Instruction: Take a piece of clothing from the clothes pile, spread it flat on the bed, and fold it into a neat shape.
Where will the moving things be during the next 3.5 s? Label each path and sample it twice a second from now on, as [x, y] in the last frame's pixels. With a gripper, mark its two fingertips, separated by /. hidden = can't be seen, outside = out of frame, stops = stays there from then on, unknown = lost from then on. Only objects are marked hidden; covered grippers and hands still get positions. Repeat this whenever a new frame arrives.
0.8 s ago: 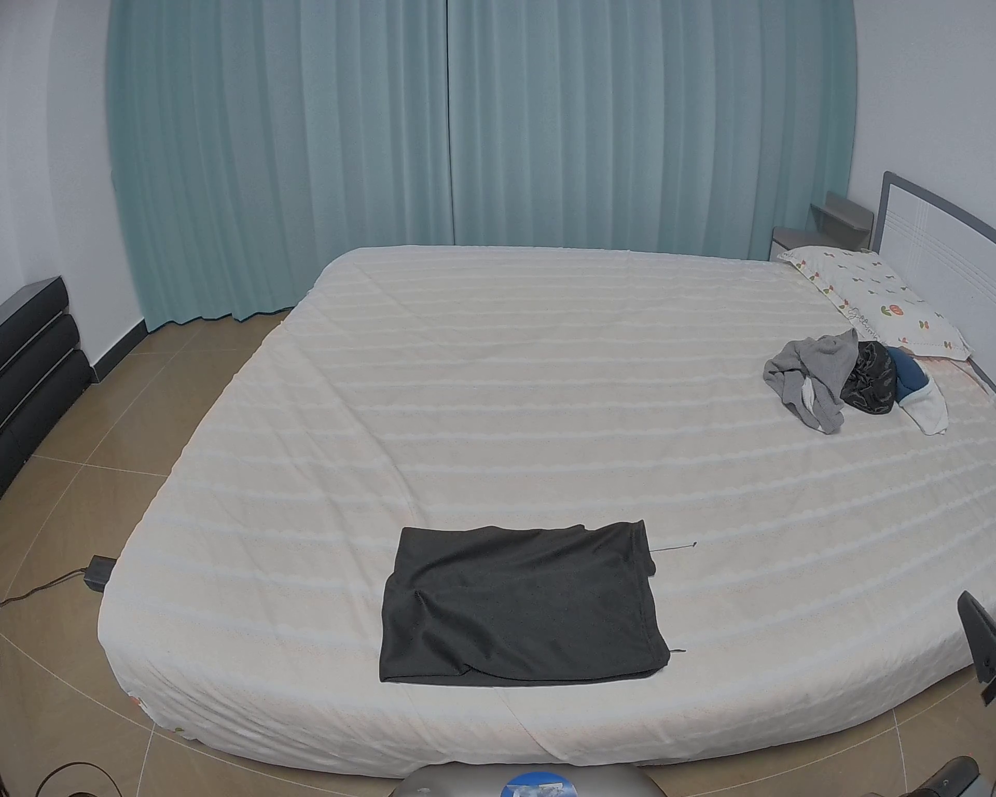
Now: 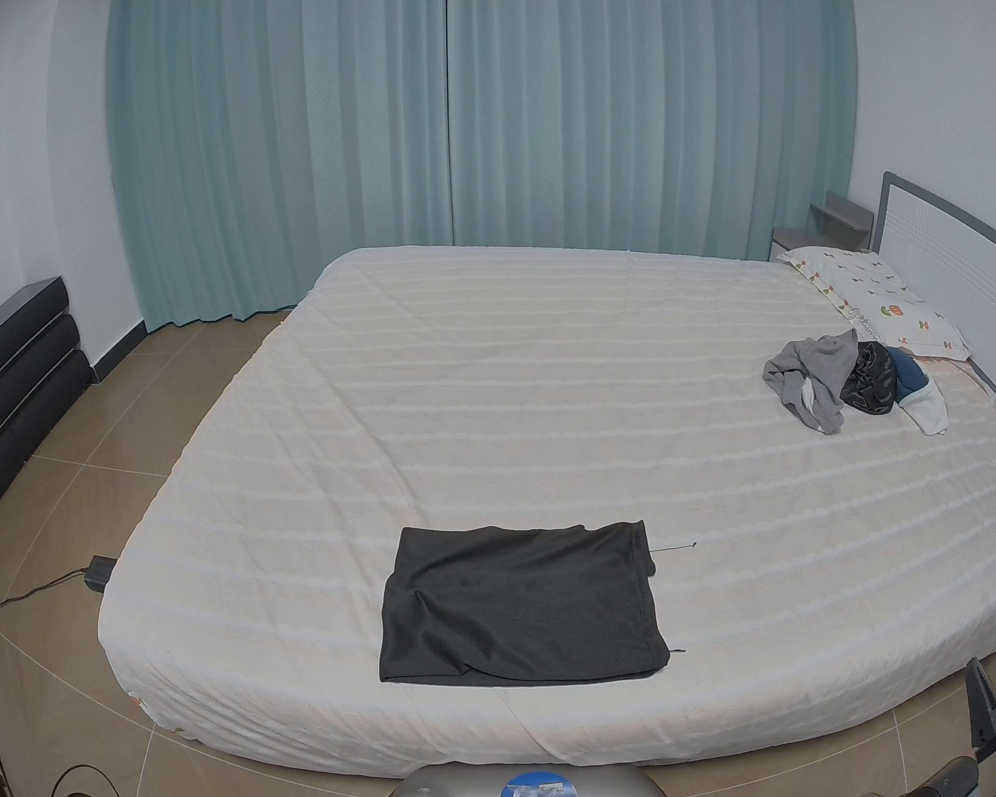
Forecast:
robot's left gripper: outside outside outside/[16, 620] [15, 651]/[72, 665] [26, 654]/[89, 678] [35, 661]/[102, 689] stops
robot's right gripper: [974, 653]/outside outside [947, 659]/outside [954, 650]/outside [948, 657]/outside [934, 671]/[988, 637] stops

